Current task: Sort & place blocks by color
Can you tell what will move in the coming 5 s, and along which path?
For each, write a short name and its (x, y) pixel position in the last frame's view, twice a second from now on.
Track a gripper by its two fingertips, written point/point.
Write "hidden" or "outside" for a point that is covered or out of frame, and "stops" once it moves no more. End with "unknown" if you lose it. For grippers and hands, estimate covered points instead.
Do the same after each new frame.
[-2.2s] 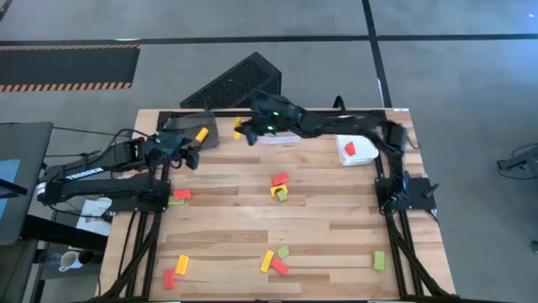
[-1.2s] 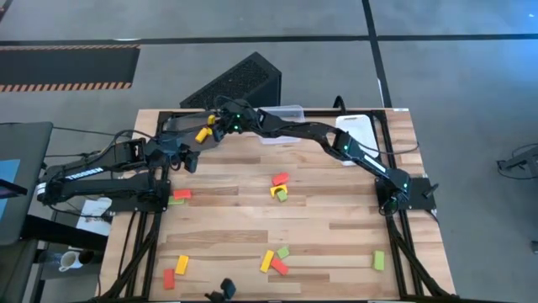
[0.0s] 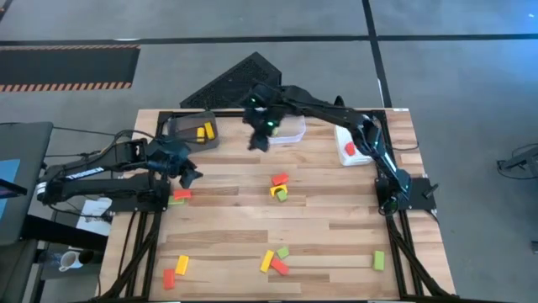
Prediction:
red rectangular block: (182, 194) (182, 194) (182, 194) (182, 194) (187, 195) (214, 186) (262, 161) (294, 152) (329, 147) (341, 140) (343, 140)
robot's left gripper: (197, 168)/(202, 175) (195, 182)/(199, 191) (185, 188)/(189, 197) (183, 192)/(186, 202) (185, 195)/(187, 200) (221, 186)/(222, 192) (273, 160)/(274, 166) (297, 152)/(299, 157) (336, 149)/(337, 154) (349, 136)/(351, 140) (348, 140)/(350, 144)
robot's right gripper: (249, 151)/(251, 144) (283, 179)/(282, 173) (297, 186)/(296, 180) (322, 181)/(322, 176) (335, 188)/(336, 184) (339, 200)/(341, 195) (338, 204)/(340, 199) (336, 202)/(339, 198) (334, 201)/(337, 197) (331, 203)/(333, 199) (326, 200)/(329, 197)

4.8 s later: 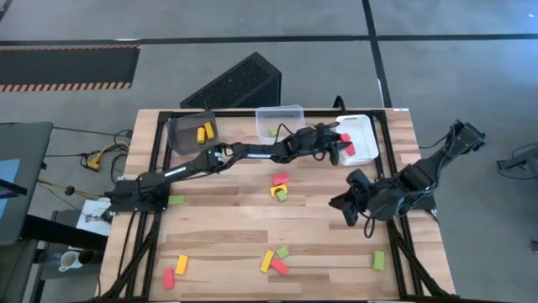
robot's left gripper: (348, 138)/(350, 142) (348, 140)/(351, 146) (348, 141)/(352, 150) (330, 141)/(333, 151) (276, 136)/(279, 148) (245, 131)/(249, 144) (229, 151)/(234, 161) (225, 152)/(230, 162) stops
robot's right gripper: (328, 203)/(331, 200) (325, 200)/(327, 197) (325, 200)/(327, 197) (323, 195)/(325, 192) (315, 176)/(317, 173) (292, 179)/(294, 174) (280, 192)/(287, 186) (279, 199)/(288, 193) (277, 198)/(286, 191) (269, 206)/(273, 193) (273, 206)/(275, 187)

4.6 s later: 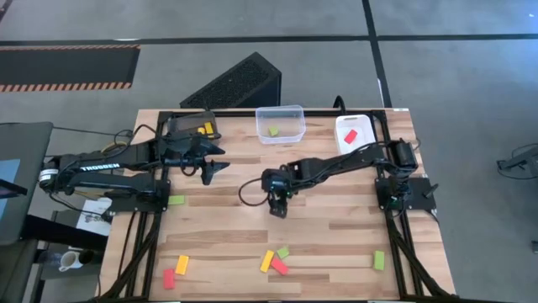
green cube: hidden hidden (276, 200) (276, 200) hidden hidden hidden hidden (285, 127) stops
robot's left gripper: (225, 153)/(229, 163) (225, 153)/(229, 163) (225, 152)/(229, 163) (225, 152)/(229, 163) (224, 152)/(229, 163) (224, 152)/(229, 162) (223, 153)/(228, 163) (203, 168)/(210, 177) (184, 189)/(191, 198) (193, 193)/(196, 205) (228, 190)/(230, 202)
robot's right gripper: (271, 206)/(275, 192) (272, 206)/(274, 188) (275, 206)/(277, 189) (278, 198)/(280, 192) (275, 159)/(277, 153) (279, 122)/(285, 117) (281, 120)/(292, 111) (281, 156)/(289, 145) (277, 178)/(281, 165) (276, 182)/(282, 169) (279, 190)/(286, 177)

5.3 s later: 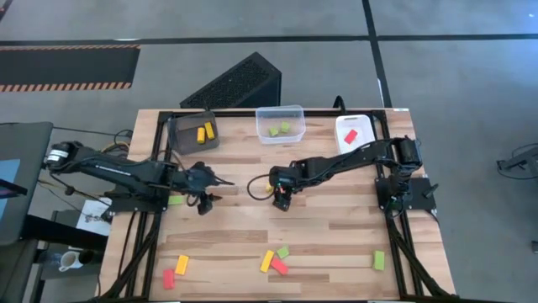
yellow arch block: (274, 189) (274, 189) (274, 189) (271, 186) (256, 176) (249, 176) (248, 175) (247, 175) (243, 166) (238, 157) (211, 143)
robot's left gripper: (219, 186)/(222, 198) (219, 177)/(223, 188) (224, 172)/(228, 182) (224, 173)/(228, 183) (231, 172)/(236, 185) (241, 167)/(243, 182) (244, 170)/(245, 183) (247, 174)/(247, 181) (247, 172)/(248, 176) (236, 155)/(237, 159) (196, 131)/(201, 132)
robot's right gripper: (276, 196)/(283, 183) (275, 195)/(281, 182) (274, 197)/(280, 187) (276, 194)/(279, 189) (253, 179)/(255, 174) (248, 183)/(249, 177) (247, 181)/(249, 175) (248, 181)/(249, 174) (247, 182)/(250, 172) (256, 168)/(260, 153) (257, 163)/(263, 149)

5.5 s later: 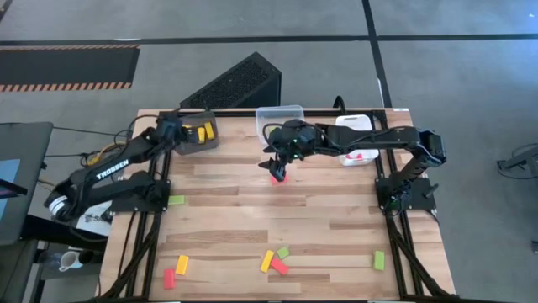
red rectangular block: (279, 179) (279, 179) (279, 179) (279, 179) (279, 178) (278, 178) (277, 177) (283, 172) (306, 158) (344, 137) hidden
robot's left gripper: (181, 130)/(186, 130) (179, 133)/(190, 133) (204, 138)/(214, 142) (220, 164)/(225, 174) (219, 172)/(225, 182) (220, 172)/(225, 183) (220, 173)/(225, 184) (219, 173)/(225, 184) (219, 173)/(224, 184) (219, 171)/(225, 182) (214, 185)/(219, 195)
robot's right gripper: (259, 166)/(264, 152) (259, 166)/(264, 152) (277, 177)/(283, 163) (281, 189)/(282, 174) (278, 185)/(277, 170) (274, 181)/(271, 166) (275, 184)/(274, 170) (278, 180)/(278, 174) (305, 163)/(307, 157) (343, 134)/(350, 131) (343, 137)/(355, 133)

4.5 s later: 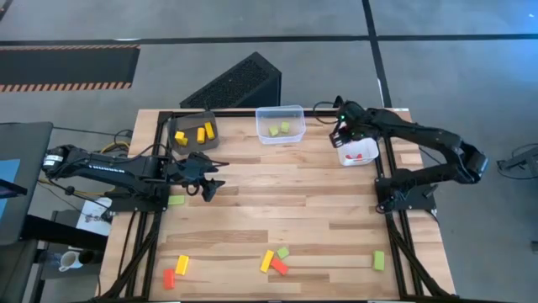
robot's left gripper: (219, 171)/(225, 182) (214, 185)/(219, 195) (197, 219)/(204, 225) (174, 243)/(185, 250) (180, 254)/(190, 263) (180, 254)/(189, 263) (179, 252)/(188, 262) (179, 252)/(189, 261) (181, 250)/(190, 260) (185, 246)/(193, 256) (184, 245)/(192, 256)
robot's right gripper: (343, 134)/(350, 131) (343, 137)/(355, 133) (300, 153)/(307, 143) (277, 195)/(282, 186) (266, 219)/(271, 211) (257, 220)/(262, 211) stops

